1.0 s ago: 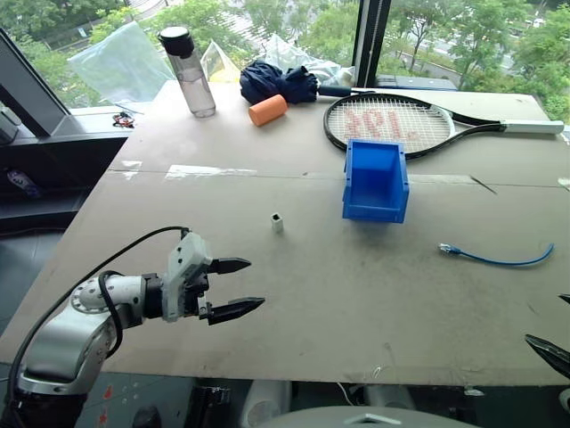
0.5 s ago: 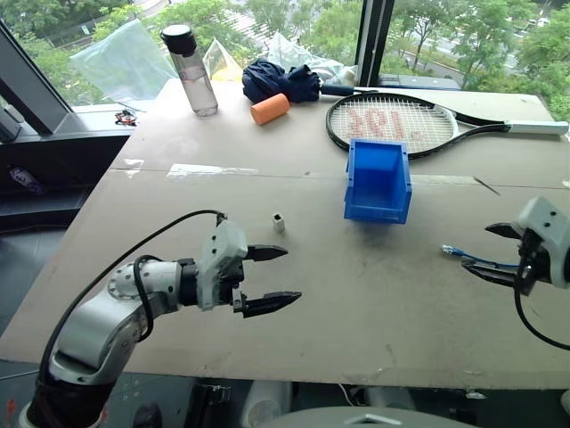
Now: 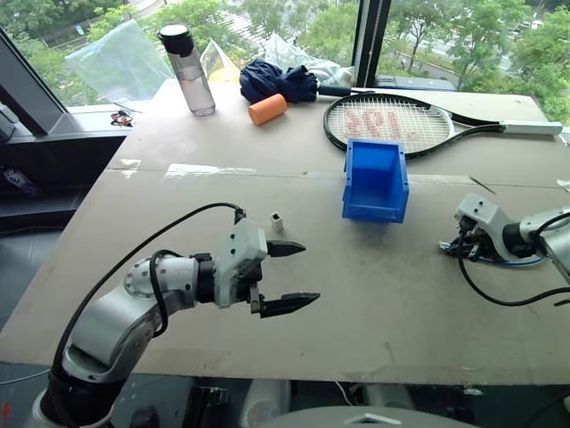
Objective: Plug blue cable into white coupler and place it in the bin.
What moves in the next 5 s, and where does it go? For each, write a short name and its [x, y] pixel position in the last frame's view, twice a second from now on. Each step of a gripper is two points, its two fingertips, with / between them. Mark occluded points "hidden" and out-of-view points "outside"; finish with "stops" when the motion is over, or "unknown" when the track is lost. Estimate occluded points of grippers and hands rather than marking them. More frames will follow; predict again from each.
blue network cable: [498, 259] [417, 262] [401, 263] [404, 254] [407, 246] [411, 240] [417, 230] [416, 230] [416, 233] [415, 236] [415, 238]
left gripper: [306, 248]/[321, 295] [294, 244]/[309, 285] [322, 247]/[334, 286] [335, 249]/[343, 275] [347, 250]/[352, 263] [354, 249]/[356, 256] [356, 243]/[360, 248] [354, 233]/[360, 247] [353, 239]/[355, 253] [354, 242]/[356, 254] [354, 245]/[356, 254]
right gripper: [448, 243]/[440, 248] [368, 253]/[364, 261] [379, 252]/[370, 287] [378, 249]/[367, 274] [377, 245]/[363, 262] [362, 238]/[352, 245] [359, 233]/[354, 235] [360, 231]/[355, 234] [361, 233]/[356, 236] stops

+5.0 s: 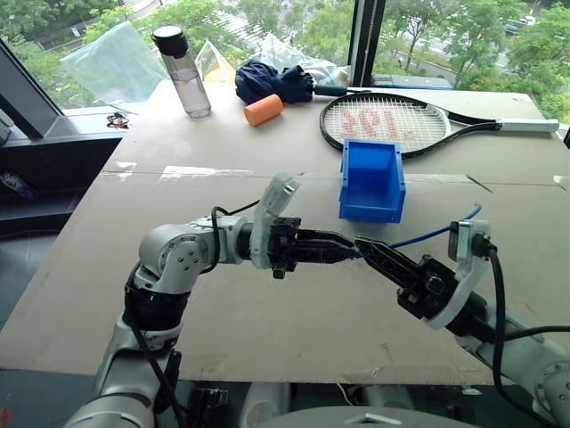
blue network cable: [415, 238] [430, 231] [436, 240] [413, 198] [400, 195] [385, 192] [350, 181] [352, 185] [361, 191] [432, 105] [399, 150]
white coupler: hidden [277, 223] [277, 220] [347, 246] [344, 250] [341, 251] [341, 251] [343, 252] [342, 261] [370, 166] [373, 200]
left gripper: [354, 245]/[356, 254] [259, 205]/[280, 230] [289, 215]/[295, 223] [362, 249]/[364, 262] [357, 253]/[360, 266] [354, 253]/[357, 267] [354, 253]/[355, 267] [355, 254]/[358, 267] [354, 247]/[362, 280] [316, 215]/[333, 247] [316, 213]/[336, 245]
right gripper: [359, 237]/[354, 240] [373, 227]/[369, 231] [376, 235]/[371, 239] [354, 228]/[349, 233] [348, 236]/[344, 241] [342, 237]/[338, 243] [335, 235]/[332, 241] [337, 240]/[333, 245] [333, 241]/[330, 246] [379, 143]/[374, 146] [427, 160]/[399, 180]

